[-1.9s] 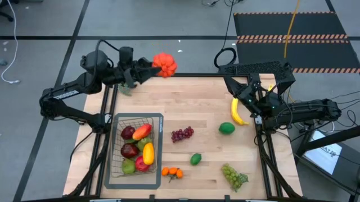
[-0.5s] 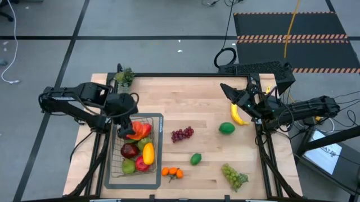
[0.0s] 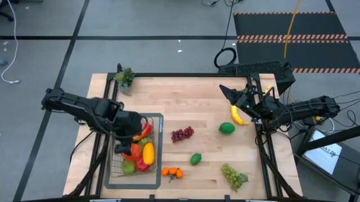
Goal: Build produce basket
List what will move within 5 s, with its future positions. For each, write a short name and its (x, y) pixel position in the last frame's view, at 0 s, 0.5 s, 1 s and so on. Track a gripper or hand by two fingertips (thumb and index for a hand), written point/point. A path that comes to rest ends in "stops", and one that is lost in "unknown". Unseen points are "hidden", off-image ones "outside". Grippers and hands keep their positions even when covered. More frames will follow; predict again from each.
orange pumpkin: (131, 151) (132, 162) (131, 165) stops
robot's left gripper: (131, 147)/(130, 155) (131, 158)/(130, 165) (133, 155)/(133, 166) (137, 154)/(137, 165) (155, 131)/(157, 143) (165, 116)/(167, 128) (165, 114)/(167, 125) (165, 113)/(168, 125) (165, 113)/(168, 124) (165, 111)/(170, 121) (165, 107)/(170, 117)
robot's right gripper: (221, 86)/(219, 86) (224, 87)/(221, 86) (224, 87)/(222, 86) (224, 87)/(222, 86) (223, 91)/(219, 89) (221, 94)/(228, 90) (225, 114)/(236, 109) (230, 127)/(239, 120) (230, 133)/(232, 121) (229, 133)/(230, 121) (225, 134)/(226, 122)

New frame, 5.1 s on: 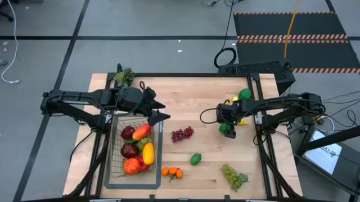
green lime: (227, 128) (226, 127) (211, 126) (202, 119) (201, 108) (204, 104) (208, 101) (212, 99) (214, 102) (213, 104) (211, 112)
robot's left gripper: (165, 107)/(170, 116) (165, 101)/(171, 110) (170, 94)/(175, 99) (171, 98)/(175, 101) (171, 100)/(175, 105) (173, 98)/(176, 101) (172, 95)/(175, 97) (171, 94)/(175, 92) (170, 92)/(174, 88) (171, 96)/(174, 92) (187, 104)/(194, 100)
robot's right gripper: (225, 134)/(226, 121) (225, 134)/(227, 124) (208, 131)/(212, 126) (196, 120)/(197, 122) (200, 104)/(196, 108) (201, 105)/(197, 105) (207, 106)/(201, 97) (208, 107)/(208, 90) (210, 110)/(211, 91) (210, 111)/(209, 97) (207, 119)/(207, 108)

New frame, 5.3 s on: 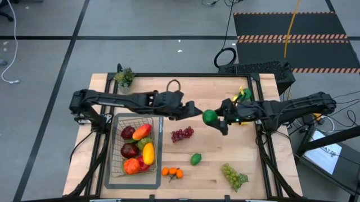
green lime: (210, 117) (210, 125) (209, 127) (209, 127) (209, 128) (209, 128) (203, 123) (194, 120) (192, 121) (190, 125) (179, 129)
robot's left gripper: (192, 115)/(202, 112) (195, 124)/(207, 122) (202, 127)/(213, 125) (203, 127)/(213, 125) (205, 126)/(213, 125) (206, 127)/(213, 126) (203, 123)/(208, 123) (194, 115)/(195, 122) (195, 115)/(193, 127) (196, 117)/(191, 132) (181, 125)/(179, 137)
robot's right gripper: (206, 123)/(209, 114) (207, 132)/(211, 122) (207, 134)/(210, 124) (206, 133)/(208, 122) (205, 132)/(208, 122) (210, 136)/(210, 125) (223, 133)/(218, 121) (222, 131)/(218, 118) (221, 131)/(218, 119) (218, 129)/(218, 121) (215, 127)/(218, 122)

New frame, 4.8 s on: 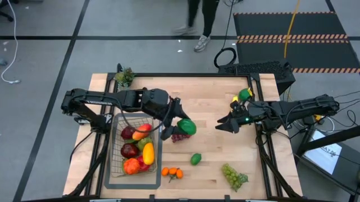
green lime: (186, 127) (168, 133) (152, 135) (145, 132) stops
robot's left gripper: (190, 121)/(187, 134) (169, 130)/(168, 142) (155, 129)/(157, 140) (143, 124)/(146, 134) (144, 124)/(147, 135) (145, 122)/(148, 135) (144, 122)/(146, 132) (142, 126)/(144, 132) (142, 123)/(143, 129) (149, 122)/(150, 128) (160, 126)/(161, 132)
robot's right gripper: (216, 127)/(218, 122) (215, 126)/(217, 122) (215, 126)/(217, 122) (212, 126)/(215, 123) (209, 128)/(212, 124) (208, 127)/(211, 125) (207, 123)/(211, 122) (202, 123)/(205, 122) (198, 123)/(199, 120) (198, 130)/(200, 124) (202, 143)/(201, 130)

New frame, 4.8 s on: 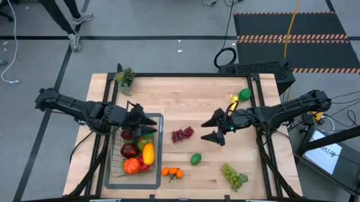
green lime: (245, 95) (245, 95) (245, 95) (245, 95) hidden (245, 95) (245, 95) (244, 95) (244, 95) (242, 93) (237, 90)
robot's left gripper: (157, 124)/(157, 131) (166, 127)/(167, 133) (168, 126)/(171, 132) (168, 119)/(171, 125) (173, 107)/(174, 113) (170, 105)/(171, 111) (167, 107)/(169, 113) (167, 106)/(170, 112) (167, 106)/(169, 112) (167, 106)/(170, 111) (169, 102)/(171, 107)
robot's right gripper: (201, 137)/(202, 126) (200, 147)/(199, 134) (206, 134)/(208, 122) (211, 115)/(216, 105) (214, 95)/(222, 89) (226, 90)/(236, 82) (235, 90)/(249, 91) (239, 92)/(252, 96) (238, 93)/(249, 98) (237, 94)/(246, 97) (231, 91)/(239, 93)

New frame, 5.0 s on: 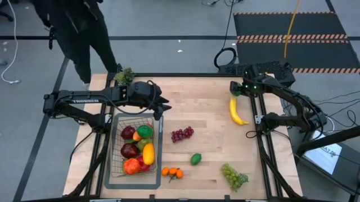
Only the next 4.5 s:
green lime: (237, 90) (230, 87) (219, 88) (209, 94) (206, 103) (202, 113) (200, 116) (199, 115) (200, 113) (202, 111)
human hand: outside outside outside (68, 8)/(73, 11) (52, 10)/(57, 13) (36, 13)/(42, 15) (30, 14)/(36, 16) (32, 14)/(38, 16) (31, 12)/(39, 15) (30, 10)/(39, 12)
robot's left gripper: (169, 102)/(171, 107) (172, 94)/(175, 99) (171, 89)/(174, 91) (171, 91)/(176, 91) (179, 97)/(184, 91) (186, 111)/(192, 105) (193, 116)/(199, 110) (194, 118)/(200, 113) (195, 117)/(200, 113) (200, 113)/(202, 108)
robot's right gripper: (231, 91)/(239, 93) (226, 90)/(232, 91) (217, 92)/(220, 91) (208, 100)/(210, 97) (201, 110)/(202, 106) (202, 122)/(202, 116) (200, 123)/(201, 117) (199, 121)/(200, 114) (200, 122)/(200, 114) (209, 120)/(207, 111)

